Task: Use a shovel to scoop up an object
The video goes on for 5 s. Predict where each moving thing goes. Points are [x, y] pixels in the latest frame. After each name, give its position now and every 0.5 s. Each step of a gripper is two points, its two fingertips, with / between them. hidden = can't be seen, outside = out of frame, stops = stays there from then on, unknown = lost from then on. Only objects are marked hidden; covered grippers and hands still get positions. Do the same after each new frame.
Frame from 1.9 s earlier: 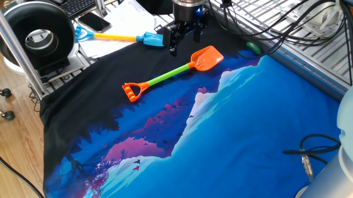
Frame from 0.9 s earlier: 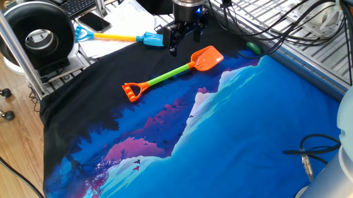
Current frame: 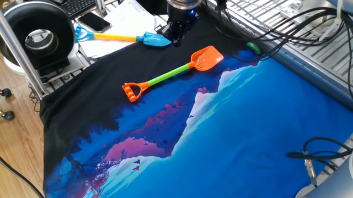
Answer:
gripper: [176, 45]/[177, 45] [174, 50]/[175, 49] [175, 52]/[175, 52] [176, 53]/[177, 53] [177, 53]/[177, 53] [178, 54]/[178, 53] [182, 54]/[182, 54] [188, 51]/[188, 50] [185, 46]/[185, 45] [176, 51]/[173, 43] [173, 56]/[164, 38]

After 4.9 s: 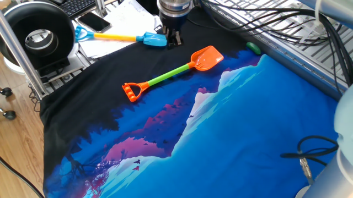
gripper: [173, 54]/[166, 38] [171, 58]/[162, 38] [169, 59]/[160, 41] [168, 62]/[159, 44] [166, 66]/[157, 47] [163, 67]/[156, 48] [165, 69]/[157, 50] [165, 71]/[157, 53] [167, 72]/[157, 55] [162, 75]/[152, 58] [160, 77]/[150, 61]

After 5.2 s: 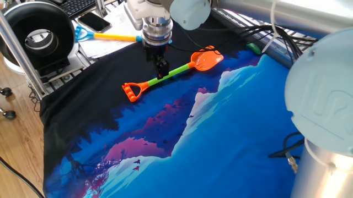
gripper: [159, 78]/[150, 62] [159, 81]/[150, 65] [159, 84]/[151, 71] [158, 86]/[151, 74] [157, 87]/[152, 76] [157, 88]/[153, 78] [157, 88]/[153, 81] [156, 88]/[153, 82] [156, 87]/[154, 82] [153, 85]/[152, 81] [151, 82]/[149, 78]

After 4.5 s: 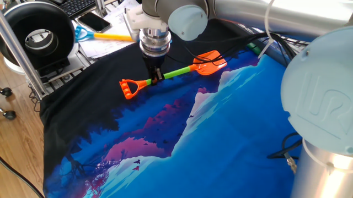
orange toy shovel with green shaft: [174, 73] [173, 71] [172, 68] [174, 68] [178, 67] [182, 65] [188, 64] [189, 65] [189, 66] [190, 67] [191, 68]
gripper: [153, 85]/[152, 81] [151, 82]/[149, 78] [152, 80]/[150, 76] [155, 79]/[153, 75] [159, 78]/[157, 74] [166, 77]/[163, 73] [172, 75]/[169, 72] stops

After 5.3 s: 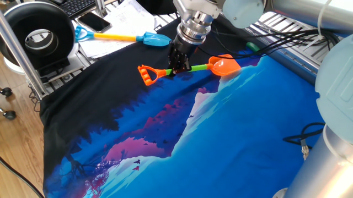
orange toy shovel with green shaft: [190, 69] [194, 68] [198, 67] [202, 66] [208, 64] [213, 63] [214, 63] [215, 63] [217, 62] [218, 62] [220, 62]
gripper: [171, 76]/[170, 72] [174, 77]/[172, 73] [181, 77]/[178, 74] [188, 77]/[184, 74] [194, 76]/[191, 73] [199, 74]/[196, 71] [201, 72]/[198, 69] [201, 71]/[198, 68] [203, 71]/[200, 68] [205, 71]/[202, 68] [206, 71]/[203, 68]

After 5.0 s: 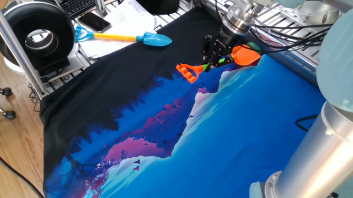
orange toy shovel with green shaft: [220, 62] [222, 61] [223, 61] [224, 61] [226, 61] [228, 62] [229, 63] [227, 63] [223, 62] stops
gripper: [206, 71]/[203, 67] [209, 70]/[206, 66] [208, 69]/[205, 66] [209, 70]/[206, 66] [212, 70]/[209, 66] [214, 71]/[211, 67] [215, 72]/[213, 68] [213, 72]/[210, 68] [210, 70]/[207, 66] stops

